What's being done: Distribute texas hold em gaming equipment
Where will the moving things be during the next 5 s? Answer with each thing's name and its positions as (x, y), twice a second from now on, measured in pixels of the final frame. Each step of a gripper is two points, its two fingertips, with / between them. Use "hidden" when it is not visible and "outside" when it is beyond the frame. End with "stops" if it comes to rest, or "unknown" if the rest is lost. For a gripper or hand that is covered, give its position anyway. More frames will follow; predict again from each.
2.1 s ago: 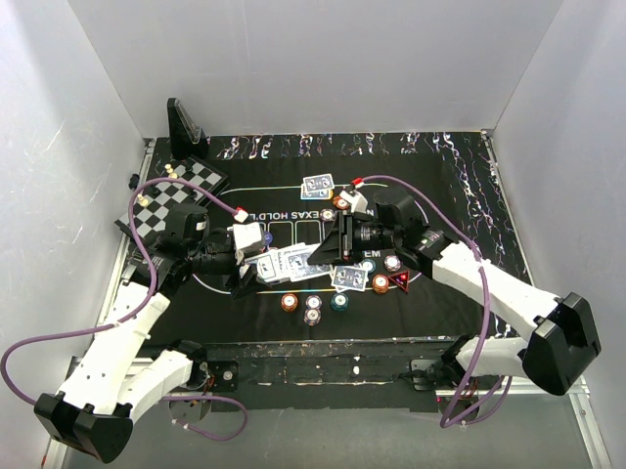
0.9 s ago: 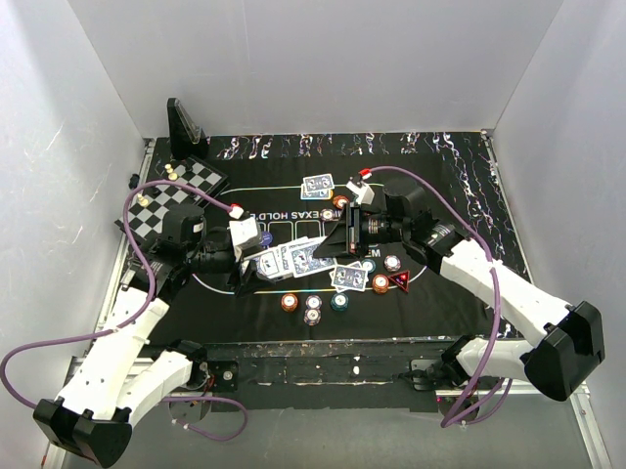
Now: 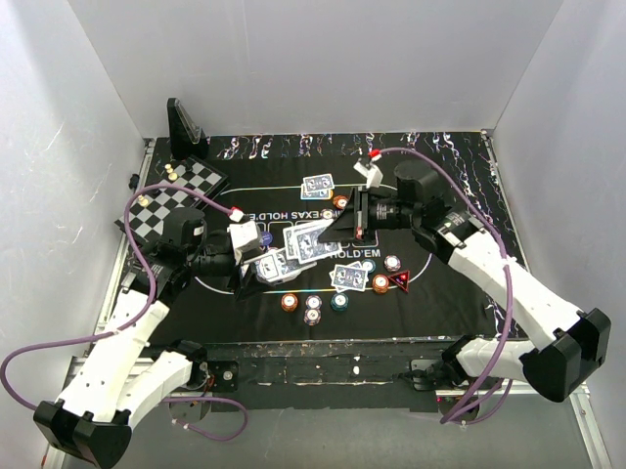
deck of blue-backed playing cards: (268, 268) (265, 272) (257, 277) (249, 283) (245, 287) (242, 290) (242, 290) (242, 290) (244, 289) (248, 285) (250, 284)
blue-backed playing card: (318, 243) (337, 213) hidden hidden hidden hidden hidden (309, 244) stops
blue-backed playing card: (307, 240) (329, 210) hidden hidden hidden hidden hidden hidden (308, 241) stops
blue-backed playing card: (294, 259) (291, 263) (286, 266) (282, 270) (279, 273) (277, 275) (277, 276) (277, 275) (278, 274) stops
robot's left gripper: (269, 261)/(275, 285) (266, 266)/(272, 290) (259, 273)/(265, 299) (255, 272)/(262, 299) (250, 280)/(256, 308) (250, 280)/(256, 308) (250, 279)/(257, 307) (251, 279)/(257, 307) (253, 277)/(259, 305) stops
robot's right gripper: (319, 236)/(319, 236) (338, 208)/(338, 208) (344, 195)/(344, 195) (331, 197)/(331, 197) (317, 223)/(317, 223) (308, 233)/(308, 233) (298, 250)/(308, 242) (307, 243)/(317, 238) (315, 236)/(320, 235) (312, 243)/(317, 242) (306, 241)/(312, 241)

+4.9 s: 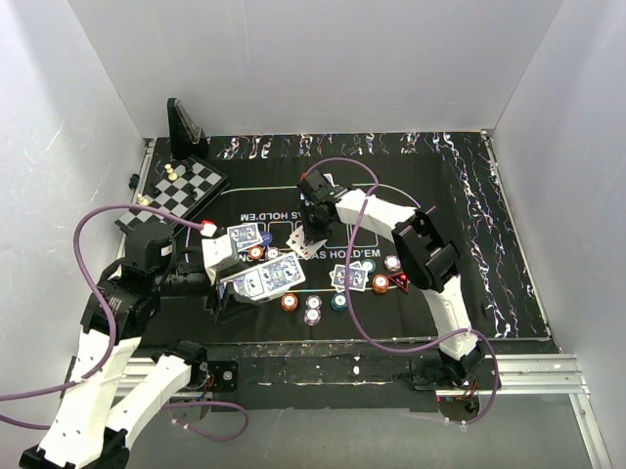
deck of blue-backed playing cards: (249, 284) (253, 281) (257, 275) stops
robot's left gripper: (257, 274)/(262, 302) (259, 272)/(265, 299) (263, 267)/(269, 292) stops
robot's right gripper: (307, 242)/(312, 241) (310, 236)/(316, 235) (316, 221)/(322, 221) (315, 231)/(320, 231) (308, 228)/(313, 228) (303, 224)/(308, 224) (293, 226)/(298, 227) (298, 225)/(304, 226) (301, 225)/(308, 226) (296, 229)/(303, 230) (291, 221)/(298, 222)

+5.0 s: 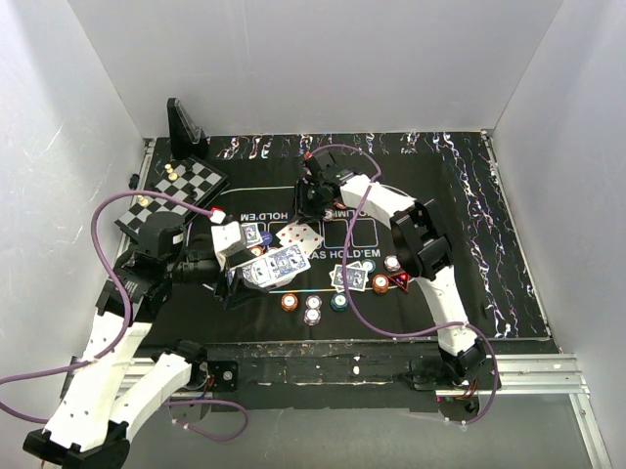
blue-backed playing card: (288, 262) (286, 269) (286, 270) (288, 257) (288, 257) (289, 258) (295, 256) (300, 253) (307, 250) (310, 247) (311, 245)
robot's right gripper: (290, 221)/(298, 222) (296, 198)/(318, 201) (308, 218)/(328, 225) (286, 242)/(304, 247) (275, 251)/(292, 257) (277, 256)/(292, 262) (286, 250)/(299, 257) (290, 248)/(302, 254) (299, 245)/(306, 250) (306, 241)/(313, 244) (311, 241)/(316, 243)

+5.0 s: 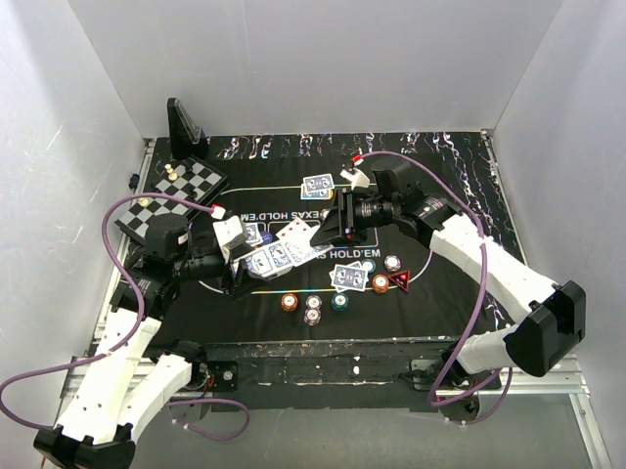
blue-backed playing card: (311, 245) (316, 241) (325, 234) (328, 228) (326, 235) (323, 234) (318, 234) (322, 236) (328, 237) stops
robot's right gripper: (311, 240)/(316, 243) (321, 235)/(321, 235) (333, 226)/(333, 226) (335, 219)/(335, 219) (332, 225)/(332, 225) (327, 229)/(327, 229) (324, 229)/(324, 229) (332, 234)/(332, 234) (337, 235)/(337, 235) (339, 229)/(348, 233) (341, 209)/(363, 218)

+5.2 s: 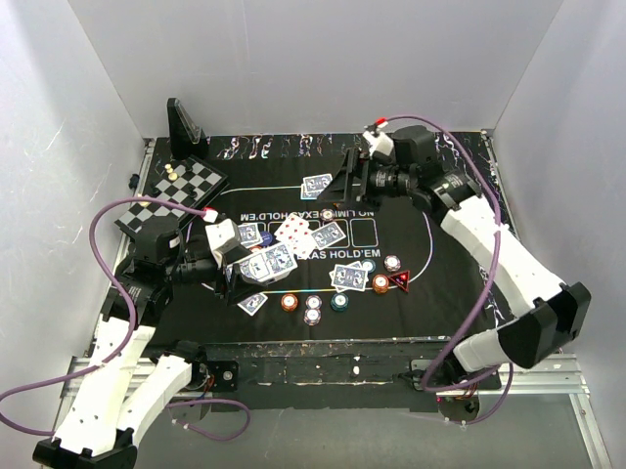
blue-backed playing card: (276, 259) (277, 261) (277, 259) (278, 257) (279, 256) (284, 252) (290, 250) (304, 240) (322, 220) (328, 221) (327, 235)
robot's right gripper: (318, 199)/(336, 205) (278, 244)/(294, 247) (269, 258)/(286, 261) (271, 260)/(281, 263) (273, 260)/(281, 263) (280, 254)/(287, 256) (292, 248)/(297, 249) (304, 242)/(304, 242) (331, 216)/(331, 216) (334, 228)/(334, 228) (335, 232)/(335, 232)

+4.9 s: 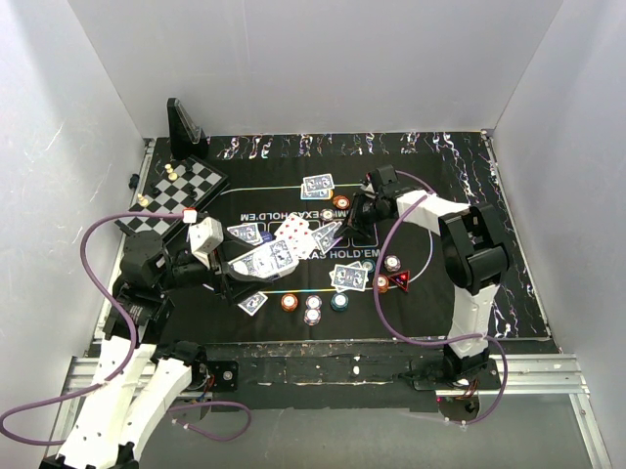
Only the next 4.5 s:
deck of blue-backed playing cards: (256, 264) (258, 264) (259, 264) (262, 261) (265, 254) (267, 251) (266, 253) (265, 253) (265, 253) (264, 248)
robot's right gripper: (336, 236)/(336, 236) (338, 235)/(341, 238) (343, 221)/(364, 230) (332, 209)/(349, 220) (306, 235)/(332, 236) (294, 245)/(320, 241) (288, 252)/(314, 247) (298, 252)/(326, 249) (291, 241)/(305, 247) (273, 237)/(279, 244)

